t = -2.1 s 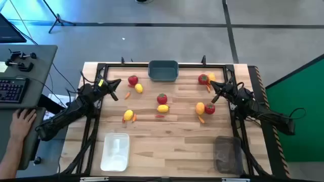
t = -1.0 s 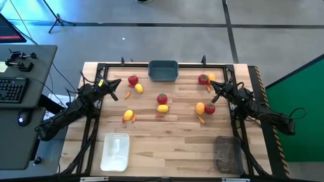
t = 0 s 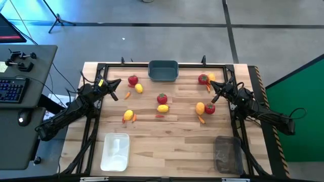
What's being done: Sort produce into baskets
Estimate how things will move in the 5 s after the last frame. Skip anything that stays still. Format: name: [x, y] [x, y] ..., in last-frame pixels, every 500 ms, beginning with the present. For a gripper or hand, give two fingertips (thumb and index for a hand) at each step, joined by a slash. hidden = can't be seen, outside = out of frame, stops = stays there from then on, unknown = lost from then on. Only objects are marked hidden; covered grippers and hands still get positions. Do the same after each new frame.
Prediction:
red tomato: [203, 79] [203, 79] [203, 79] [203, 79] [203, 79] [203, 79] [203, 79] [194, 76] [179, 71] [168, 68] [170, 68]
black handheld camera: hidden hidden hidden hidden [235, 179] [227, 178] [217, 176] [203, 174] [185, 173] [172, 171] [171, 169]
robot's right gripper: [210, 81]/[210, 81] [210, 81]/[210, 81] [212, 79]/[212, 79] [206, 81]/[209, 78] [201, 78]/[208, 73] [202, 79]/[207, 73] [203, 83]/[206, 75] [197, 84]/[200, 78] [178, 75]/[179, 69] [170, 72]/[172, 66] [173, 72]/[174, 66]

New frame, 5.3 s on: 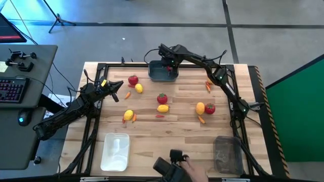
yellow lemon: [163, 109] [163, 109] [163, 109] [163, 109] [163, 109] [163, 109] [163, 109] [163, 109] [170, 111] [206, 126] [225, 142]
hand on the right: [187, 158]/[181, 163] [184, 167]/[180, 170] outside outside outside outside outside outside outside outside outside
robot's left gripper: [123, 82]/[123, 82] [123, 83]/[123, 83] [126, 88]/[126, 88] [128, 89]/[128, 89] [128, 91]/[128, 91] [129, 92]/[129, 92] stops
robot's right gripper: [173, 73]/[174, 65] [169, 72]/[171, 67] [150, 80]/[150, 80] [144, 87]/[144, 87] [161, 89]/[161, 89] [164, 103]/[165, 98] [164, 113]/[164, 104] [164, 113]/[165, 106] [171, 113]/[172, 109] [213, 135]/[216, 132] [229, 148]/[232, 145]

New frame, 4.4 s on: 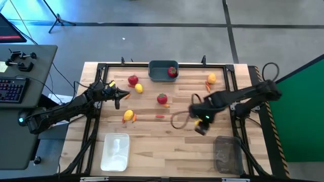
yellow lemon: [200, 122] [226, 143] [222, 142] hidden hidden [223, 137] stops
small orange carrot: [128, 95] [128, 95] [128, 95] [128, 95] [128, 95] [128, 95] [128, 95] [128, 95] [128, 95] [131, 97] [134, 105]
translucent grey basket: [229, 155] [229, 155] [228, 155] [226, 150] [224, 147] stops
robot's left gripper: [129, 93]/[129, 93] [129, 93]/[129, 93] [129, 92]/[129, 92] [130, 93]/[130, 93] [130, 94]/[130, 94] [130, 93]/[130, 93] [128, 92]/[128, 92] [125, 95]/[127, 97] [125, 95]/[127, 97] [130, 95]/[130, 95] [132, 111]/[132, 111]
robot's right gripper: [205, 130]/[207, 126] [228, 145]/[231, 142] [222, 144]/[225, 140] [224, 143]/[226, 139] [225, 142]/[227, 134] [220, 134]/[221, 129] [190, 115]/[190, 113] [181, 104]/[181, 101] [180, 103]/[181, 99] [177, 101]/[177, 98] [172, 99]/[172, 95]

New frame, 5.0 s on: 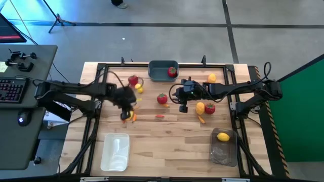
small orange carrot: [134, 105] [126, 129] [119, 144] [117, 147] [114, 141] stops
red tomato: [162, 99] [162, 99] [162, 99] [162, 99] [162, 99] [162, 99] [162, 99] [162, 99] [162, 98] [163, 95] [163, 82]
robot's left gripper: [132, 111]/[132, 111] [119, 136]/[119, 137] [117, 144]/[117, 145] [115, 145]/[114, 149] [129, 131]/[129, 131] [145, 116]/[145, 116] [149, 101]/[149, 101] [147, 98]/[147, 98] [146, 96]/[146, 96] [146, 96]/[146, 96] [145, 92]/[145, 92]
robot's right gripper: [172, 99]/[172, 95] [170, 98]/[170, 95] [169, 100]/[169, 96] [169, 98]/[169, 95] [169, 99]/[169, 96] [169, 100]/[170, 95] [165, 101]/[169, 93] [159, 102]/[163, 93] [160, 100]/[164, 92] [162, 101]/[165, 93] [161, 89]/[163, 83]

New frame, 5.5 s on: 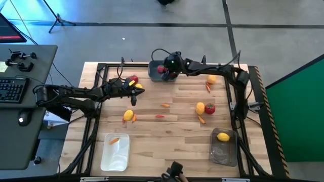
yellow-orange potato: [212, 78] [212, 78] [212, 78] [212, 78] [212, 78] [212, 78] [212, 78] [212, 78] [211, 78] [210, 78] [210, 85]
black handheld camera: [173, 174] [170, 171] [171, 170] [171, 171] [171, 174] hidden hidden hidden [220, 178] [217, 177] [217, 177]
hand on the right: [181, 174]/[177, 177] [179, 169]/[174, 171] [180, 167]/[175, 169] [180, 168]/[174, 171] [179, 173]/[174, 175] outside outside outside outside outside outside
robot's right gripper: [160, 71]/[164, 66] [159, 70]/[163, 65] [160, 71]/[165, 66] [160, 71]/[165, 65] [160, 68]/[161, 67] [170, 82]/[170, 82] [191, 101]/[191, 101] [202, 89]/[208, 87] [209, 76]/[217, 75] [206, 81]/[213, 79] [201, 84]/[207, 82]

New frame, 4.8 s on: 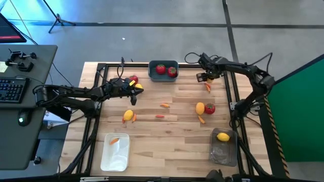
yellow-orange potato: [210, 77] [210, 98] hidden hidden hidden hidden hidden [217, 138] stops
robot's left gripper: [143, 90]/[143, 90] [144, 90]/[144, 90] [143, 90]/[143, 90] [143, 90]/[143, 90] [144, 90]/[144, 90] [144, 90]/[144, 90] [144, 91]/[144, 91] [145, 97]/[145, 97] [139, 93]/[140, 95] [132, 87]/[132, 89] [128, 86]/[130, 89]
robot's right gripper: [205, 80]/[211, 78] [203, 103]/[209, 100] [218, 134]/[225, 133] [215, 137]/[223, 138] [214, 138]/[222, 139] [213, 138]/[224, 137] [215, 128]/[217, 127] [192, 112]/[192, 112] [183, 99]/[183, 99] [183, 95]/[183, 95] [183, 95]/[183, 95]

